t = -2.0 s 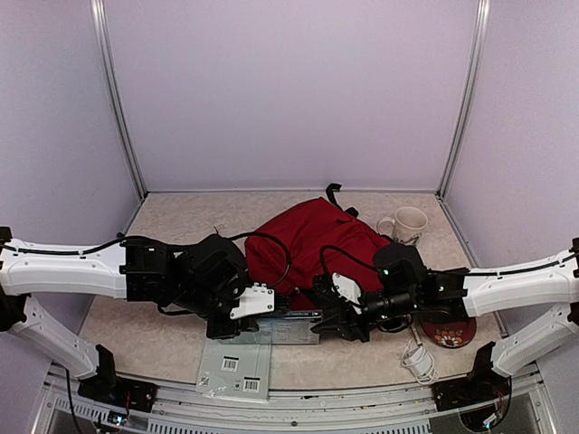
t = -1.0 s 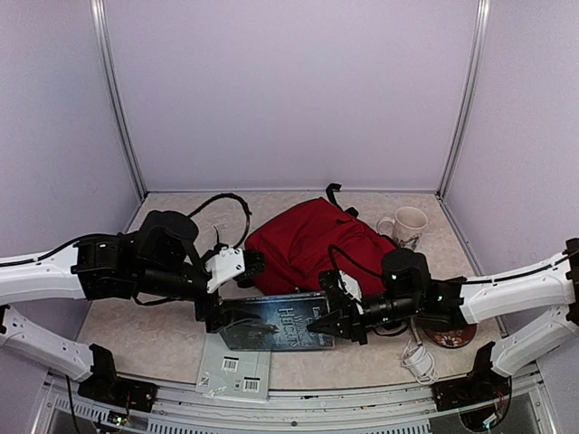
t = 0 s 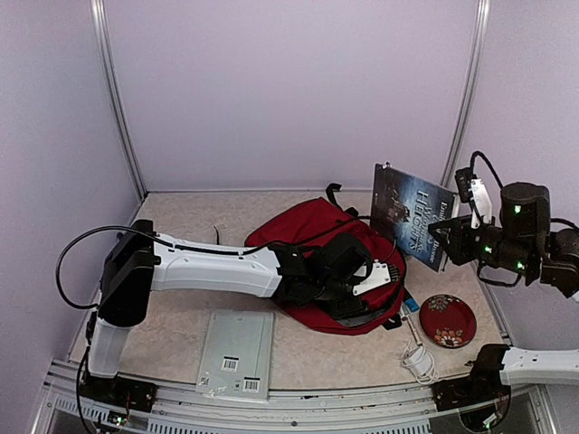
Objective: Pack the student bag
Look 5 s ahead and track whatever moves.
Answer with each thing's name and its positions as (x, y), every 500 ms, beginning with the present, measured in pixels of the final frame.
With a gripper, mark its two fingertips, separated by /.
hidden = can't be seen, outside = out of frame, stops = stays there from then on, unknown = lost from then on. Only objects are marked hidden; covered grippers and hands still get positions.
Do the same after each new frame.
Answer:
blue Wuthering Heights book: (413, 216) (413, 226) (410, 245) (386, 282) (365, 249) (347, 242) (355, 245) (332, 246) hidden (326, 250) (326, 250)
robot's left gripper: (358, 277)/(365, 305) (356, 286)/(359, 306) (349, 245)/(349, 246) (327, 197)/(328, 198) (341, 210)/(342, 210) (345, 208)/(346, 209) (347, 206)/(348, 207) (357, 214)/(358, 214) (352, 209)/(352, 209) (321, 195)/(321, 196) (302, 198)/(303, 198)
robot's right gripper: (432, 226)/(437, 225) (432, 236)/(437, 234) (450, 235)/(455, 234) (423, 271)/(427, 271) (384, 254)/(388, 256) (361, 243)/(363, 246) (371, 244)/(372, 248) (347, 245)/(350, 248) (332, 231)/(343, 241) (362, 244)/(383, 255) (353, 265)/(371, 271)

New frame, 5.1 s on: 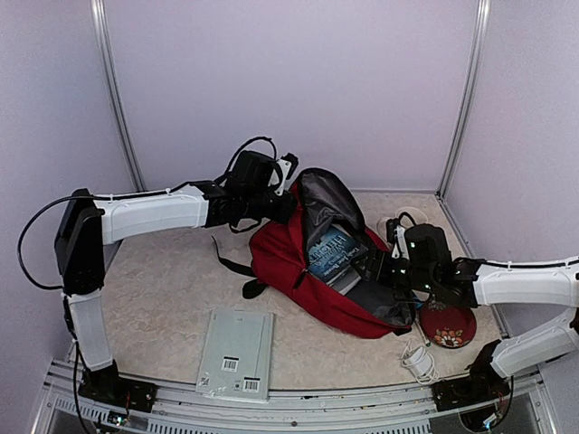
pale gray-green notebook with barcodes: (236, 354) (236, 354) (236, 354) (235, 350) (232, 343) (233, 313) (233, 313) (231, 311) (228, 309) (226, 306) (229, 311)
robot's left gripper: (288, 202)/(295, 204) (225, 193)/(258, 192) (182, 247)/(216, 241) (185, 325)/(213, 320) (197, 340)/(223, 334) (201, 344)/(227, 337) (176, 307)/(206, 295) (181, 315)/(207, 306) (186, 314)/(208, 305) (185, 312)/(204, 304) (187, 325)/(207, 318)
robot's right gripper: (352, 261)/(370, 268) (364, 245)/(381, 250) (303, 295)/(323, 289) (265, 352)/(285, 343) (241, 336)/(260, 331) (221, 265)/(240, 260) (265, 328)/(287, 320) (261, 318)/(287, 314) (246, 320)/(271, 317) (243, 308)/(266, 303) (248, 327)/(271, 320)

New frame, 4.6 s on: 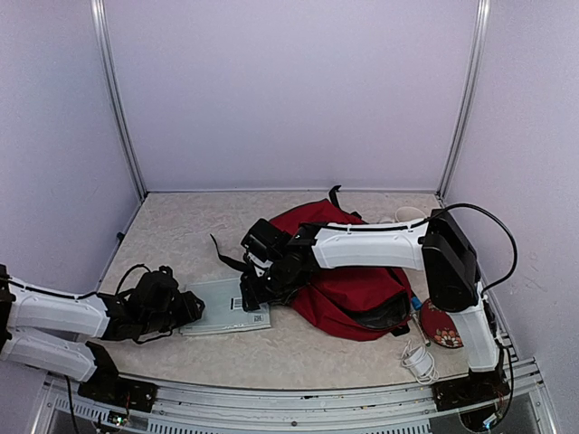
pale gray-green notebook with barcodes: (225, 306) (230, 313) (235, 321) (242, 327) (266, 319) (281, 315) (288, 315) (291, 316) (289, 315) (286, 313) (283, 309)
robot's left gripper: (185, 314)/(204, 306) (189, 328)/(209, 322) (193, 334)/(213, 328) (199, 334)/(220, 327) (226, 326)/(247, 320) (240, 324)/(260, 320) stops
robot's right gripper: (242, 309)/(265, 304) (252, 342)/(276, 335) (254, 342)/(278, 332) (259, 336)/(284, 325) (285, 323)/(311, 311) (301, 314)/(327, 308) (301, 309)/(333, 305) (314, 301)/(341, 303) (315, 316)/(331, 318) (308, 308)/(315, 309) (303, 315)/(320, 312)

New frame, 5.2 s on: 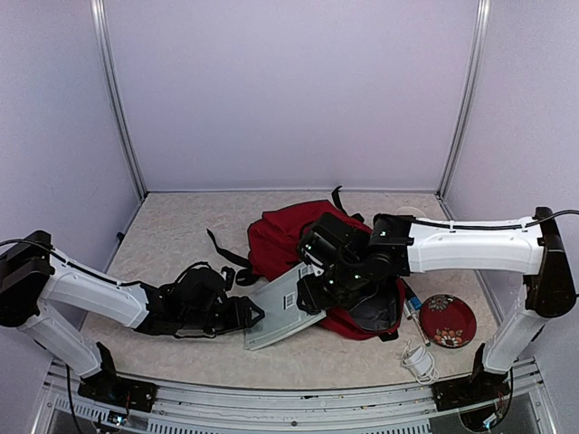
pale gray-green notebook with barcodes: (282, 307) (282, 306) (275, 290) (278, 287) (317, 254) (385, 208) (395, 219) (376, 236) (374, 244) (350, 235) (317, 231)
robot's left gripper: (244, 322)/(263, 317) (246, 320)/(265, 315) (240, 320)/(260, 314) (239, 322)/(259, 318) (224, 270)/(252, 273) (336, 256)/(357, 297) (349, 263)/(355, 280) (317, 204)/(318, 204) (319, 212)/(320, 212) (317, 216)/(317, 217) (327, 228)/(328, 228)
robot's right gripper: (297, 307)/(316, 300) (287, 310)/(314, 298) (277, 294)/(289, 292) (288, 282)/(293, 282) (339, 244)/(343, 244) (419, 212)/(423, 213) (433, 222)/(438, 222) (427, 218)/(430, 218) (395, 256)/(399, 257) (377, 228)/(379, 231) (329, 237)/(332, 240)

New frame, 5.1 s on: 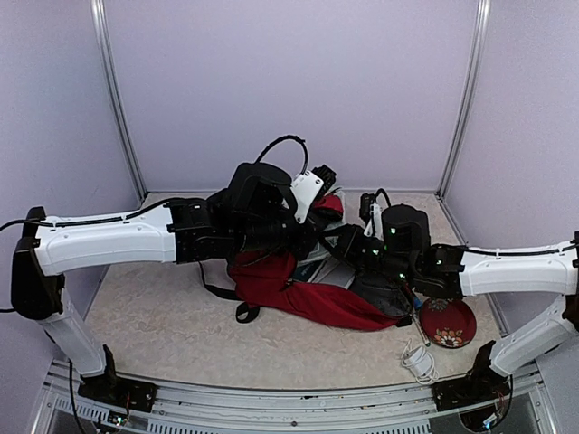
red backpack: (313, 269) (312, 269) (311, 269) (306, 271) (300, 274) (298, 275) (298, 274) (296, 272) (289, 266) stops
pale gray-green notebook with barcodes: (312, 231) (310, 247) (309, 261) (297, 259) (280, 256) hidden hidden hidden hidden hidden hidden
robot's left gripper: (325, 224)/(326, 225) (308, 213)/(309, 214) (306, 217)/(307, 218) (313, 224)/(314, 224) (310, 228)/(312, 230) (295, 215)/(320, 242) (218, 228)/(248, 227) (218, 248)/(239, 244) (215, 273)/(218, 272) (210, 277)/(211, 277) (212, 279)/(213, 279)
robot's right gripper: (321, 235)/(328, 240) (294, 282)/(323, 280) (343, 276)/(364, 273) (320, 272)/(320, 272) (302, 262)/(303, 262) (367, 273)/(396, 275) (360, 296)/(385, 295) (359, 283)/(359, 283) (324, 232)/(330, 231) (343, 219)/(364, 215) (279, 317)/(300, 312)

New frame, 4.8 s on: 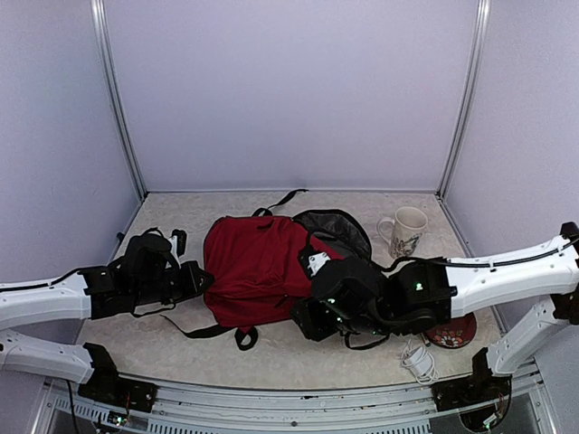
red backpack: (286, 267) (286, 268) (286, 267) (286, 267) (285, 267) (284, 267) (279, 268) (273, 269) stops
robot's left gripper: (211, 278)/(212, 278) (214, 280)/(215, 279) (215, 279)/(216, 279) (216, 278)/(216, 278) (216, 277)/(217, 277) (213, 274)/(214, 274) (196, 262)/(196, 262) (197, 223)/(227, 228) (300, 297)/(310, 320) (313, 293)/(315, 300) (304, 300)/(305, 301)
robot's right gripper: (291, 310)/(312, 302) (274, 304)/(298, 303) (288, 305)/(304, 306) (279, 301)/(302, 302) (278, 290)/(296, 292) (300, 293)/(300, 293) (344, 292)/(344, 292) (336, 294)/(336, 294) (336, 292)/(336, 292) (339, 293)/(339, 293) (372, 261)/(372, 261)

